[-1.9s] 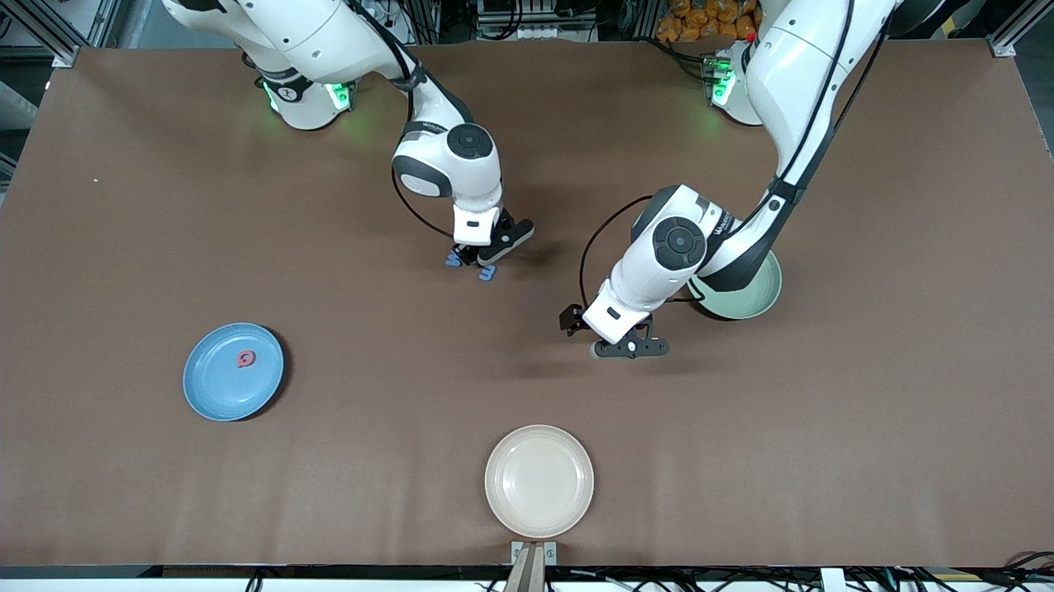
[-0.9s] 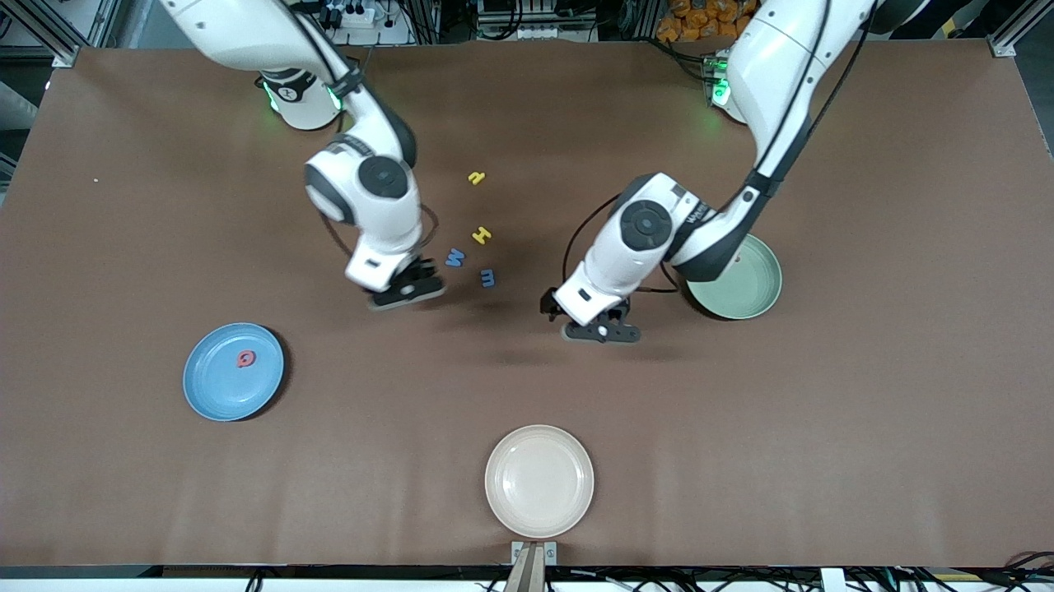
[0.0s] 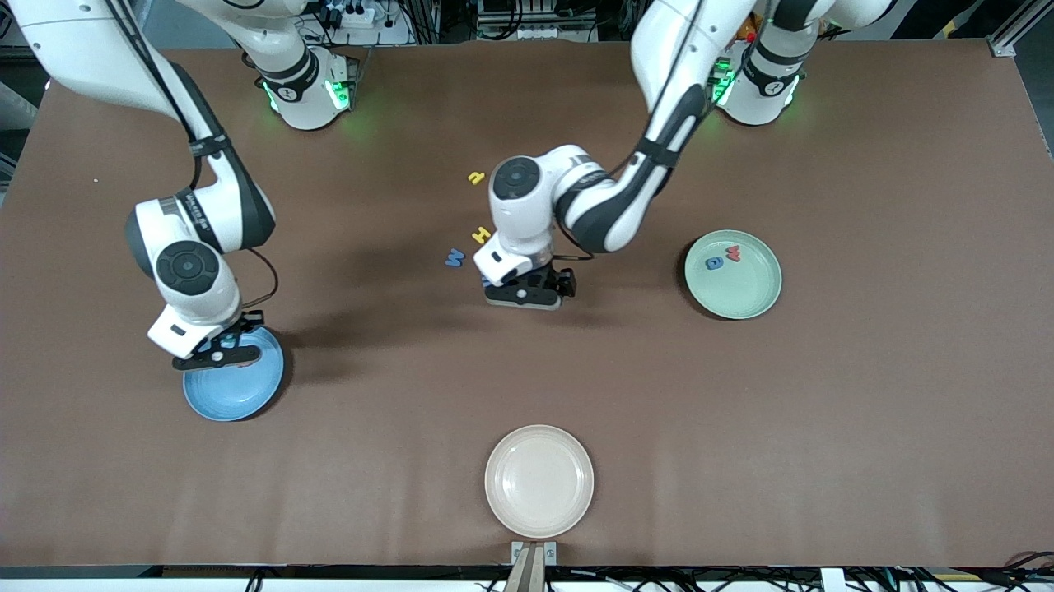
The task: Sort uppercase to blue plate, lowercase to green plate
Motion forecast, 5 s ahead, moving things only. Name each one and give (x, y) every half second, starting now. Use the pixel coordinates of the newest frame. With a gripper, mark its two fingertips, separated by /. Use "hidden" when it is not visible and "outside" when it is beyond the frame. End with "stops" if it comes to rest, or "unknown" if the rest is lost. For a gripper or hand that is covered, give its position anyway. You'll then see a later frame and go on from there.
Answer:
robot's left gripper: (514, 297)/(557, 301) (483, 282)/(525, 285) (460, 284)/(502, 286) (466, 291)/(507, 293) (467, 290)/(503, 291) (473, 289)/(499, 289) (472, 284)/(494, 285) (473, 278)/(487, 279) (474, 278)/(486, 279) (499, 288)/(511, 288) (543, 298)/(556, 299)
robot's right gripper: (218, 337)/(234, 335) (195, 354)/(213, 352) (169, 367)/(221, 362) (175, 369)/(228, 367) (189, 349)/(239, 349) (192, 324)/(241, 324) (206, 318)/(254, 317) (211, 318)/(259, 315) (217, 317)/(265, 315) (235, 316)/(283, 314) (293, 304)/(340, 305)

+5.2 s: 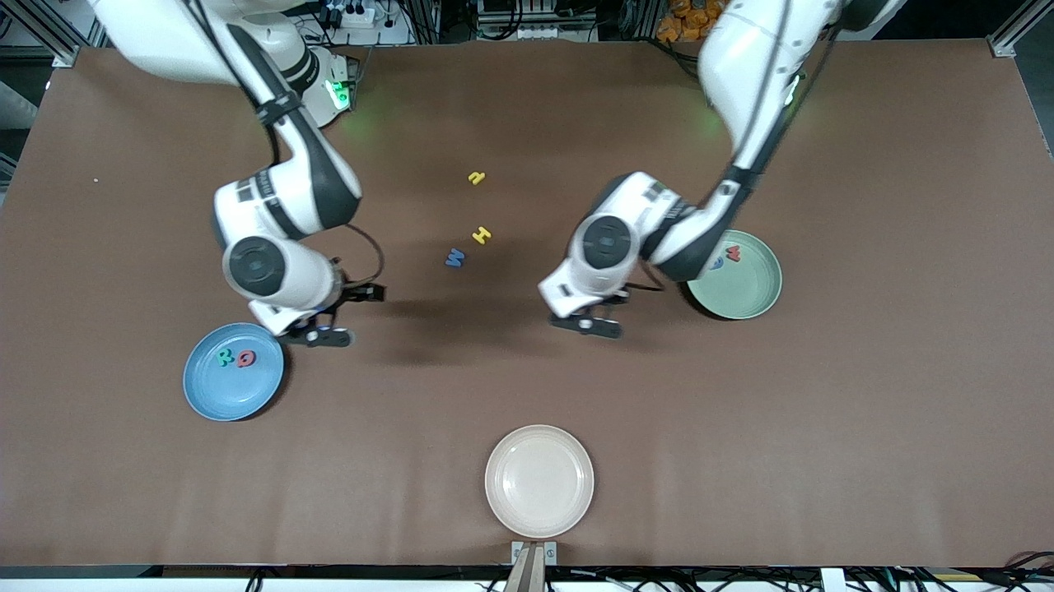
blue uppercase M: (455, 258) (455, 258) hidden (455, 258) (455, 258) (455, 258) (455, 258) hidden hidden hidden (263, 357)
robot's left gripper: (582, 297)/(595, 300) (667, 280)/(680, 284) (730, 274)/(742, 278) (730, 276)/(751, 284) (718, 287)/(753, 298) (668, 294)/(705, 301) (639, 293)/(676, 297) (626, 294)/(666, 299) (592, 291)/(632, 297) (566, 278)/(605, 284) (514, 232)/(551, 237)
robot's right gripper: (329, 292)/(375, 295) (404, 273)/(447, 281) (440, 259)/(479, 266) (437, 251)/(474, 262) (439, 247)/(477, 257) (434, 251)/(473, 260) (434, 254)/(470, 262) (447, 260)/(463, 263) (445, 274)/(459, 277) (365, 322)/(381, 326) (283, 350)/(300, 352)

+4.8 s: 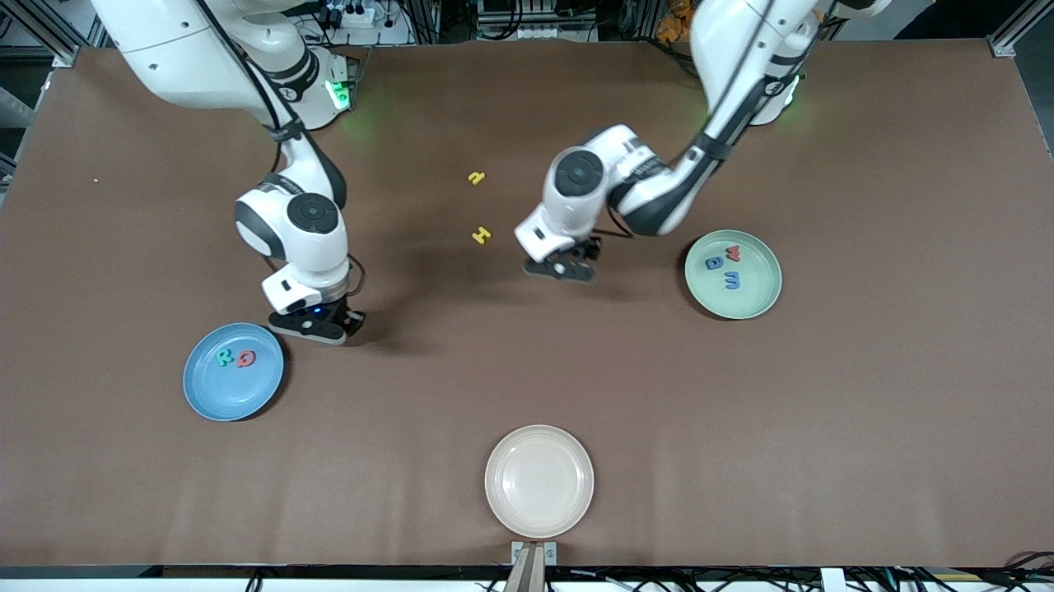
robot's left gripper: (539, 254)/(577, 260) (492, 214)/(531, 221) (465, 197)/(504, 205) (454, 185)/(491, 193) (460, 182)/(495, 189) (457, 178)/(489, 184) (461, 179)/(486, 183) (464, 180)/(483, 183) (465, 179)/(481, 182) (465, 178)/(481, 181) (470, 171)/(484, 174)
robot's right gripper: (322, 337)/(338, 340) (246, 359)/(265, 361) (229, 359)/(270, 364) (227, 358)/(277, 363) (215, 359)/(265, 364) (211, 355)/(261, 361) (210, 340)/(259, 344) (202, 324)/(249, 325) (210, 306)/(253, 310) (194, 297)/(235, 302) (184, 298)/(227, 302)

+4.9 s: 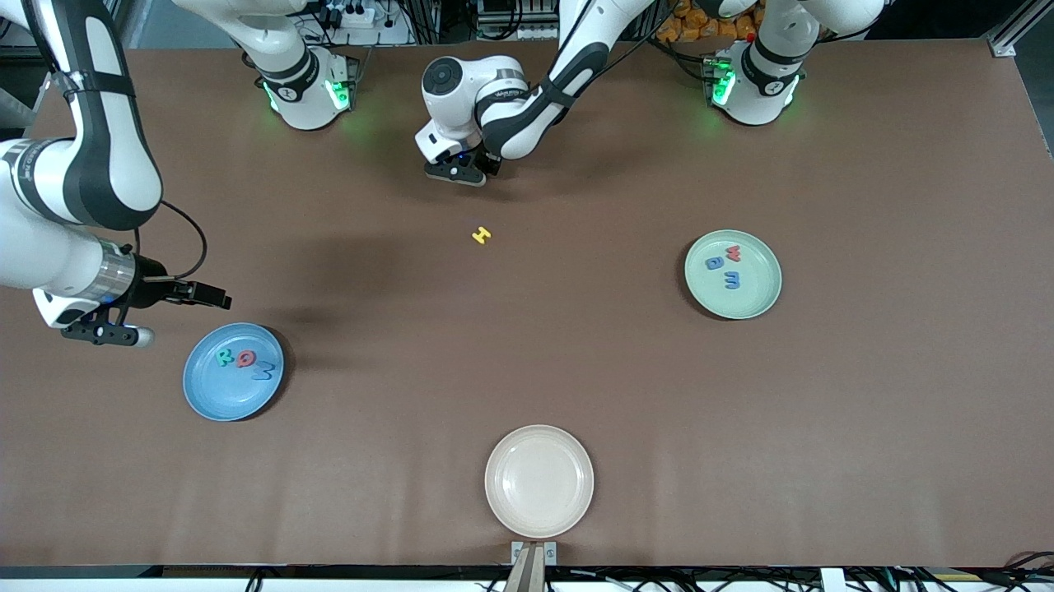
robot's left gripper: (469, 172)/(483, 175) (473, 171)/(483, 173) (480, 178)/(491, 179) (493, 195)/(504, 196) (520, 226)/(532, 227) (561, 252)/(573, 254) (595, 264)/(608, 266) (646, 275)/(660, 278) (695, 263)/(707, 268) (737, 265)/(749, 269) (750, 268)/(761, 273)
robot's right gripper: (184, 299)/(228, 303) (184, 297)/(227, 301) (186, 297)/(230, 301) (235, 303)/(281, 300) (316, 310)/(362, 299) (377, 293)/(421, 279) (423, 274)/(463, 255) (454, 253)/(490, 232) (462, 248)/(495, 226) stops

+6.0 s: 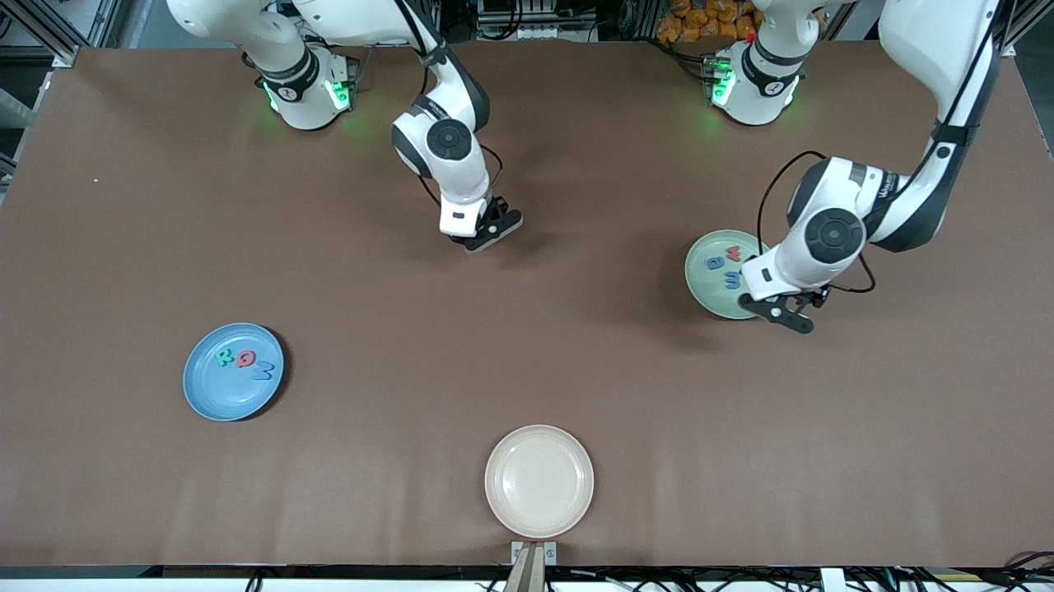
robot's left gripper: (754, 282)/(798, 300) (773, 307)/(826, 309) (792, 338)/(844, 322) (831, 341)/(885, 323) (889, 317)/(947, 302) (909, 257)/(976, 253) (890, 241)/(957, 240) (890, 237)/(958, 237) (902, 226)/(973, 226) (920, 213)/(992, 214) (925, 208)/(998, 210)
robot's right gripper: (477, 242)/(489, 235) (438, 274)/(452, 269) (347, 317)/(363, 313) (227, 353)/(246, 348) (176, 368)/(196, 363) (157, 383)/(208, 370) (171, 382)/(226, 371) (202, 375)/(250, 364) (209, 353)/(254, 345) (217, 283)/(263, 276) (166, 258)/(218, 254)

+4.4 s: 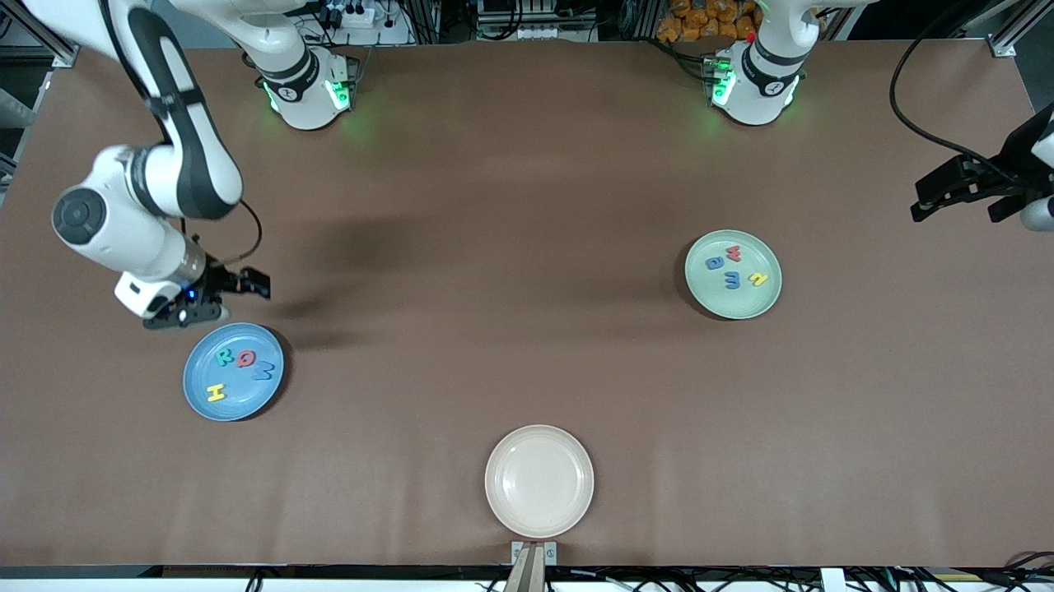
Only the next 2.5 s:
robot's right gripper: (221, 302)/(266, 295) (191, 260)/(240, 254) (102, 259)/(163, 254) (28, 221)/(101, 216) (18, 197)/(91, 193) (18, 196)/(91, 192)

